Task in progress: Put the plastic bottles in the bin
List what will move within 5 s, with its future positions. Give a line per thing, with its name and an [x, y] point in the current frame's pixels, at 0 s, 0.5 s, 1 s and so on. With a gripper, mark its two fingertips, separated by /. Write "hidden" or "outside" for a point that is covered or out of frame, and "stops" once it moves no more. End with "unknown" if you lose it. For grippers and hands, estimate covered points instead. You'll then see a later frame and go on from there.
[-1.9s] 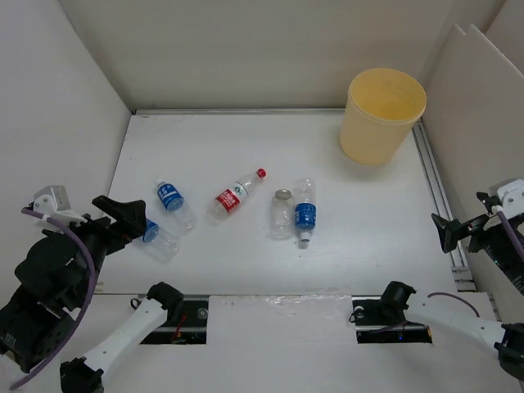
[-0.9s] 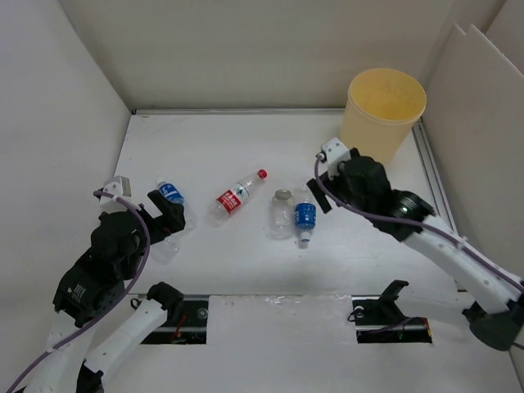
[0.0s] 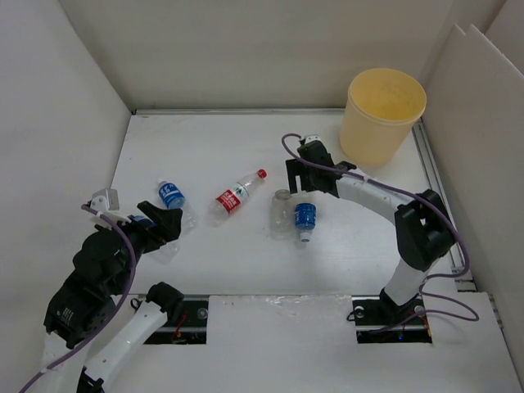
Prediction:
blue-label water bottle: [305, 210] [312, 212] [328, 164] [387, 88] [393, 77] [401, 67] hidden hidden hidden hidden hidden
robot's left gripper: [151, 219]/[180, 209] [155, 220]/[185, 211] [154, 221]/[183, 212] [154, 221]/[182, 212] [158, 222]/[187, 214] [167, 219]/[197, 211] [166, 218]/[196, 210] [175, 211]/[205, 203] [253, 187]/[281, 185] [273, 196]/[302, 192] [275, 205]/[302, 200]
robot's right gripper: [293, 187]/[319, 182] [303, 198]/[320, 196] [310, 175]/[326, 173] [377, 48]/[395, 47] [388, 49]/[403, 53] [402, 33]/[414, 38] [401, 31]/[429, 33] [384, 49]/[418, 45] [389, 135]/[435, 116] [403, 166]/[449, 147] [404, 171]/[449, 152]

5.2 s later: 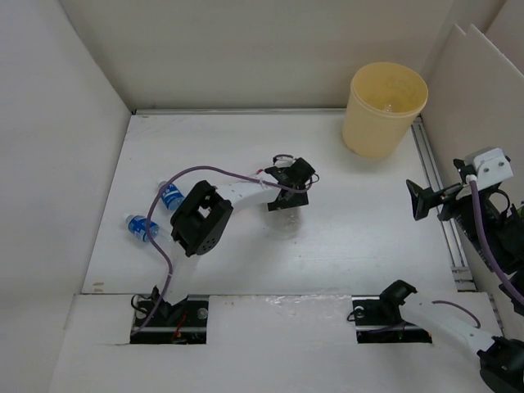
clear jar with silver lid: [287, 209] [286, 189] [290, 160] [299, 162] [305, 164] [301, 162] [298, 160] [317, 132] [355, 76] [390, 60] [382, 98]
robot's left gripper: [279, 208]/[297, 204] [280, 190]/[301, 186] [273, 146]/[296, 144] [298, 143]/[321, 150] [302, 148]/[324, 158] [301, 142]/[324, 152] [296, 141]/[319, 151] [290, 144]/[321, 156] [264, 139]/[297, 138] [259, 168]/[290, 166] [235, 157]/[266, 153]
robot's right gripper: [406, 176]/[451, 157] [355, 190]/[387, 166] [321, 194]/[337, 161] [306, 182]/[318, 152] [292, 187]/[297, 158] [281, 190]/[284, 163] [279, 190]/[281, 168] [284, 177]/[290, 155] [325, 100]/[340, 86] [372, 71]/[389, 67] [377, 66]/[398, 62]

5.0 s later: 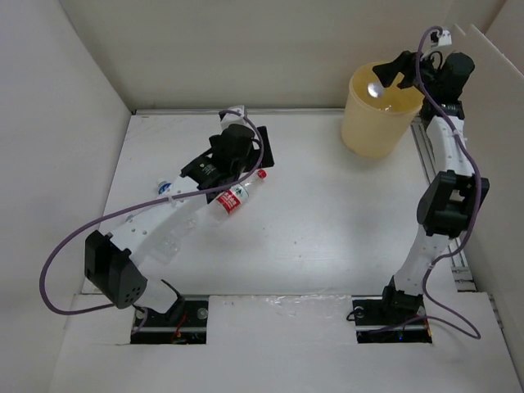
red-label bottle with red cap: [235, 195] [235, 195] [235, 195] [246, 185] [268, 163] [292, 153] [309, 144] [336, 114] [391, 62] [390, 79] [377, 106]
robot's left gripper: [238, 158]/[269, 154] [225, 164]/[255, 167] [224, 181]/[252, 187] [242, 191]/[257, 194] [274, 146]/[287, 148] [309, 109]/[323, 113] [320, 126]/[332, 133] [302, 119]/[330, 133] [229, 140]/[260, 130] [224, 177]/[255, 171] [164, 173]/[191, 156]
robot's right gripper: [374, 68]/[394, 64] [387, 80]/[414, 72] [361, 119]/[388, 101] [358, 133]/[384, 113] [340, 178]/[359, 152] [319, 181]/[329, 151] [287, 178]/[292, 148] [289, 153]/[294, 137] [373, 65]/[387, 60] [390, 56]/[416, 56] [377, 64]/[404, 63]

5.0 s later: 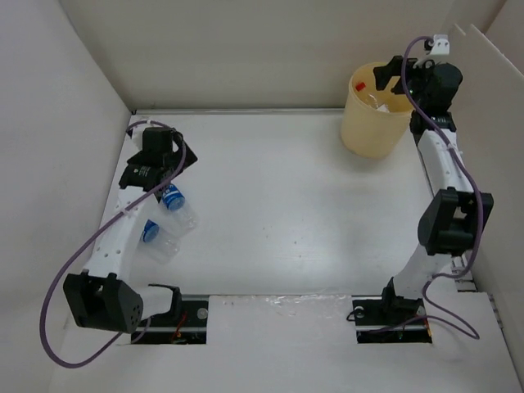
blue-label water bottle: [177, 205] [177, 205] [178, 205] [214, 171] [279, 143] [299, 149] [317, 120] [348, 90] [369, 91] [382, 97] [390, 97]
robot's left gripper: [162, 175]/[188, 157] [164, 201]/[187, 184] [167, 206]/[181, 193] [211, 161]/[221, 155] [287, 122]/[298, 125] [307, 135]/[319, 142] [284, 129]/[313, 140] [203, 167]/[234, 155] [152, 195]/[178, 176] [130, 220]/[151, 197] [131, 241]/[147, 216]
robot's right gripper: [374, 68]/[401, 67] [329, 138]/[353, 120] [340, 153]/[365, 129] [318, 187]/[335, 157] [289, 187]/[303, 161] [283, 174]/[293, 148] [284, 156]/[292, 138] [368, 54]/[385, 49] [381, 48]/[407, 48] [343, 82]/[368, 77] [330, 85]/[356, 74]

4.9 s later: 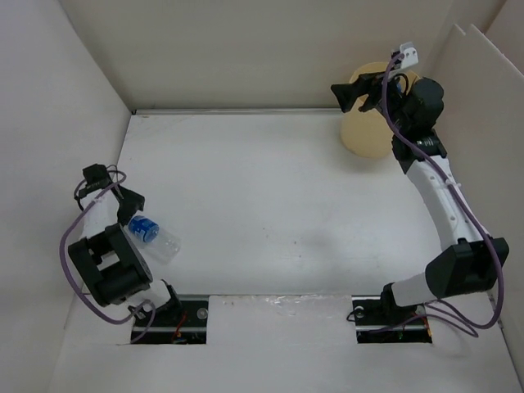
blue-label water bottle: [154, 237] [153, 237] [205, 177] [247, 140] [259, 154] [257, 158] [306, 103] [385, 65] [383, 95] [382, 102] [382, 102]
robot's left gripper: [124, 236]/[140, 211] [142, 233]/[148, 226] [198, 168]/[209, 163] [250, 119]/[262, 121] [266, 138]/[277, 143] [259, 138]/[272, 143] [220, 130]/[250, 126] [218, 182]/[247, 180] [208, 185]/[236, 183] [187, 171]/[220, 164] [133, 165]/[166, 154]
robot's right gripper: [332, 86]/[357, 76] [333, 85]/[361, 70] [272, 188]/[285, 164] [256, 184]/[264, 161] [241, 171]/[246, 147] [237, 167]/[238, 157] [291, 97]/[299, 88] [378, 47]/[391, 49] [389, 36]/[413, 41] [377, 61]/[410, 52] [439, 192]/[503, 166]

